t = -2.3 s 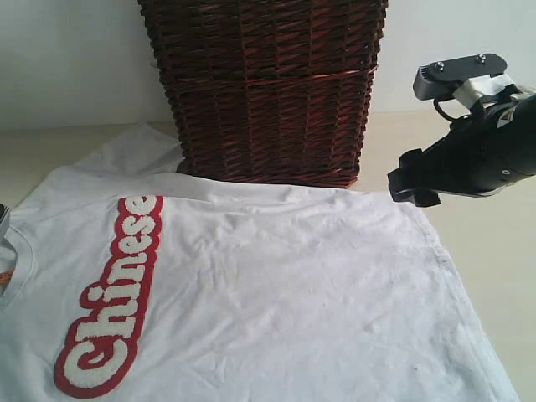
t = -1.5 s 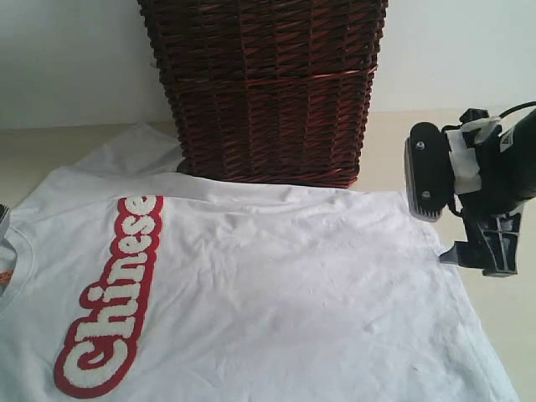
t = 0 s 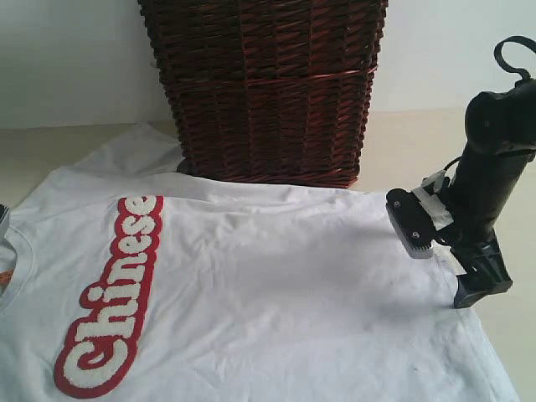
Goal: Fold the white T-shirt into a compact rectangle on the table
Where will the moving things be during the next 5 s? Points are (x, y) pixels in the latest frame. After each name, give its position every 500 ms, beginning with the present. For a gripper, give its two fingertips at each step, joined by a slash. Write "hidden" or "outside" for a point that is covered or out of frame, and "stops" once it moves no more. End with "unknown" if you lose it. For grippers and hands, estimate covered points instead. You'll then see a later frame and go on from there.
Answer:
white T-shirt with red lettering: (233, 295) (233, 295) (233, 295) (233, 295) (232, 294) (232, 292) (231, 290) (230, 290) (230, 290) (224, 286) (224, 286)
robot's right gripper: (459, 306)/(422, 243) (464, 309)/(427, 246) (464, 312)/(427, 249) (461, 313)/(425, 250) (459, 303)/(431, 256) (443, 271)/(440, 266) (439, 270)/(436, 265) (437, 270)/(435, 265) stops

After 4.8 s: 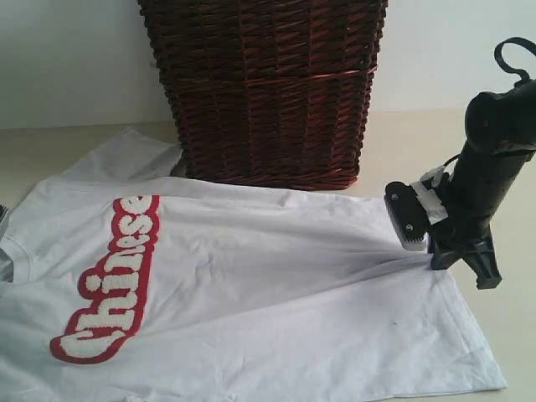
white T-shirt with red lettering: (224, 286) (224, 286) (188, 251) (226, 205) (226, 174) (224, 205) (211, 270) (201, 264) stops
robot's left gripper: outside outside outside outside outside outside outside outside outside/(13, 238) (106, 347)/outside (120, 343)/(128, 382)
robot's right gripper: (435, 270)/(432, 265) (433, 267)/(432, 262) (463, 173)/(463, 167) outside outside outside (497, 177)/(501, 172) (424, 174)/(445, 147) (427, 186)/(450, 161) (423, 166)/(452, 146) (422, 166)/(452, 146)

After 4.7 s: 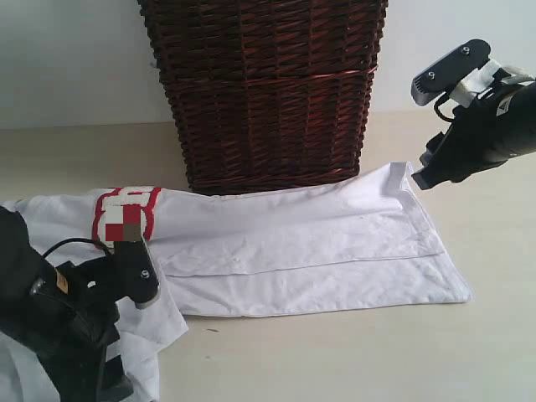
white T-shirt with red lettering: (201, 266) (201, 266) (202, 268) (204, 271) (205, 275) (205, 275) (205, 275) (206, 276) stops
robot's left gripper: (114, 343)/(127, 398) (119, 365)/(120, 370) (109, 352)/(110, 356) (87, 357)/(87, 361) (87, 356)/(88, 361) (90, 353)/(90, 358) (95, 354)/(96, 359) (84, 352)/(84, 360) (60, 352)/(60, 372) (84, 348)/(88, 390) (80, 355)/outside
robot's right gripper: (422, 166)/(452, 146) (422, 166)/(451, 146) (424, 165)/(450, 147) (384, 243)/(390, 214) (411, 271)/(410, 239) (424, 261)/(422, 247) (423, 250)/(423, 249) (431, 227)/(431, 227) (436, 189)/(436, 189) stops

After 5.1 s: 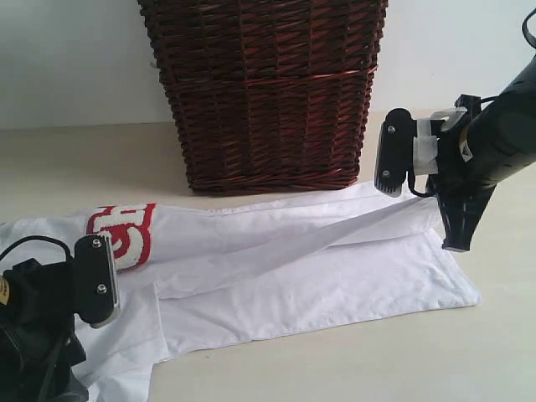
white T-shirt with red lettering: (209, 278) (209, 278) (211, 282) (212, 286) (215, 294) (221, 318) (220, 322) (219, 314) (219, 306) (219, 305) (217, 300)
robot's left gripper: (79, 361)/outside (69, 393)/(70, 397) (46, 390)/(46, 393) (36, 376)/(36, 380) (25, 379)/(24, 383) (19, 384)/(18, 388) outside outside (20, 356)/(27, 396) (37, 267)/(38, 267) (25, 325)/(26, 325)
robot's right gripper: (433, 192)/(433, 191) (432, 191)/(432, 191) (435, 181)/(435, 180) (436, 175)/(436, 175) (456, 220)/(456, 219) (481, 352)/(476, 340) (437, 237)/(437, 236) (412, 238)/(413, 237) (417, 220)/(417, 220) (415, 222)/(416, 222) (416, 212)/(416, 212)

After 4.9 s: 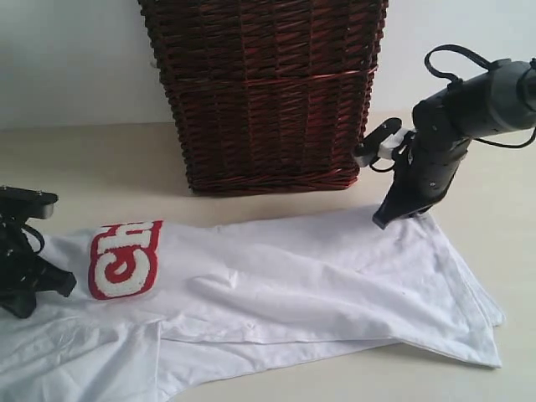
white T-shirt with red lettering: (218, 301) (216, 296) (222, 294) (228, 291) (227, 292) (225, 293) (224, 291) (229, 289) (249, 280) (253, 278) (253, 277)
robot's left gripper: (28, 320)/(29, 320) (7, 316)/(8, 317) (134, 354)/(153, 379) outside (61, 316)/(81, 330) (11, 354)/(39, 359) (66, 245)/(77, 245) (127, 277)/(128, 277) (87, 265)/(93, 266) (111, 277)/(135, 289) outside
robot's right gripper: (410, 215)/(410, 215) (426, 210)/(426, 210) (429, 209)/(429, 209) (429, 209)/(429, 209) (429, 209)/(429, 209) (408, 201)/(419, 199) (374, 254)/(375, 254) (376, 255)/(377, 254) (415, 234)/(415, 234) (395, 201)/(402, 199) (395, 197)/(402, 195)

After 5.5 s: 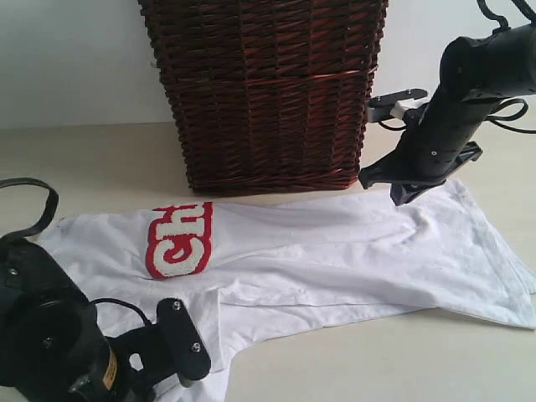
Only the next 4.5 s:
white T-shirt with red lettering: (253, 276) (260, 271) (266, 266) stops
robot's left gripper: outside (119, 327)/(120, 329) (142, 230)/(158, 255) (133, 206)/(156, 229) (170, 323)/(185, 345) (165, 247)/(181, 264) (86, 244)/(118, 255) outside/(32, 261) (5, 284)/(52, 270) (46, 293)/(83, 279)
robot's right gripper: (394, 201)/(401, 200) (392, 204)/(400, 202) (393, 205)/(400, 204) (393, 205)/(400, 203) (390, 204)/(397, 203) (389, 204)/(396, 203) (386, 186)/(393, 184) (388, 149)/(396, 147) (412, 88)/(417, 87) (526, 103)/(527, 102)

